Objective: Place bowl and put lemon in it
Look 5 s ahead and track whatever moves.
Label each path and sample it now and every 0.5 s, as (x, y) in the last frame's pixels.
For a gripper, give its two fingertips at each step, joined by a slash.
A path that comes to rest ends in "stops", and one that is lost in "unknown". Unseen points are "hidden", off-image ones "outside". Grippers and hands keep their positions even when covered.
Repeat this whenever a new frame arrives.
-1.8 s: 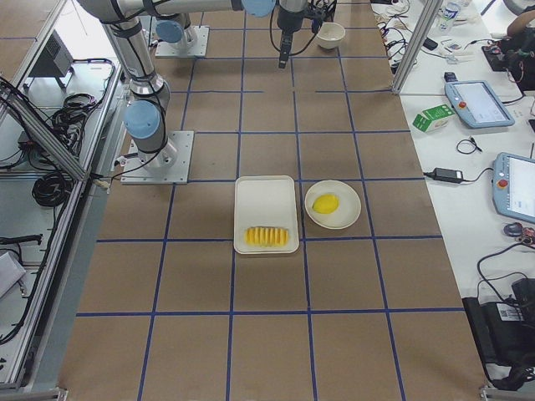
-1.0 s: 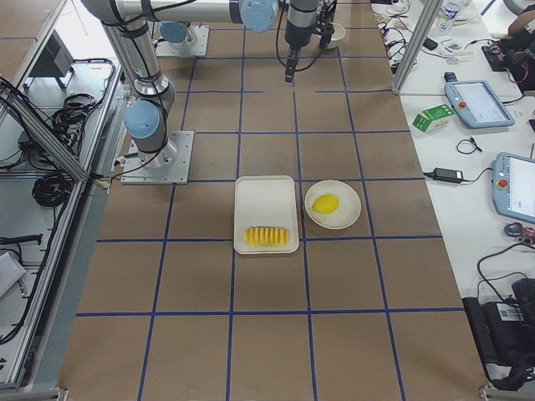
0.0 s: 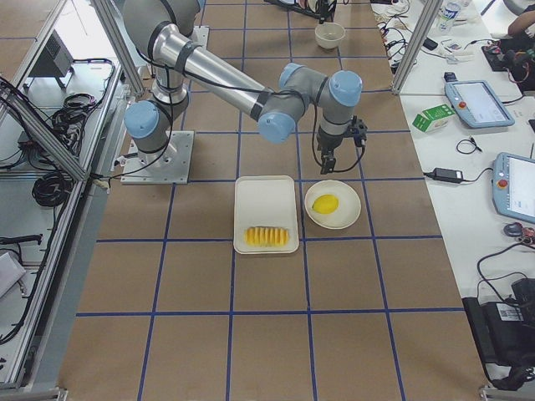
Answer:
yellow lemon: (325, 204) (325, 204) (325, 204) (325, 204) (325, 204) (326, 203) (325, 197) (321, 168) (316, 138) (313, 112) (308, 94)
left gripper: (325, 174)/(329, 160) (333, 192)/(333, 178) (337, 207)/(334, 191) (333, 214)/(329, 196) (332, 214)/(328, 198) (332, 213)/(328, 198) (331, 205)/(327, 192) (325, 176)/(323, 163) (320, 147)/(319, 135) (314, 120)/(315, 108) (308, 101)/(309, 90)
right gripper: (321, 23)/(324, 19) (321, 29)/(324, 25) (322, 34)/(325, 29) (323, 35)/(326, 30) (323, 32)/(325, 29) (322, 28)/(324, 25) (320, 28)/(321, 25) (308, 40)/(310, 37) (297, 52)/(299, 49) (292, 72)/(294, 69) (293, 75)/(295, 72)

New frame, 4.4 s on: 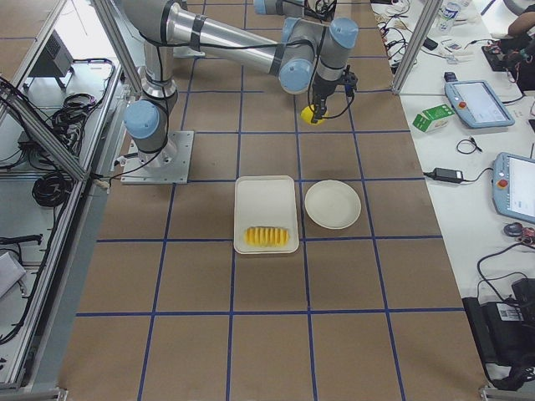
yellow lemon: (313, 115) (309, 97) (304, 80) (300, 75) (297, 71) (296, 76) (295, 79) stops
left gripper: (315, 123)/(316, 111) (309, 104)/(310, 93) (303, 87)/(305, 76) (300, 81)/(301, 71) (297, 77)/(298, 67) (297, 81)/(297, 72) (297, 83)/(297, 74) (299, 82)/(299, 72) (300, 80)/(300, 70) (301, 82)/(301, 71) (296, 80)/(296, 69)

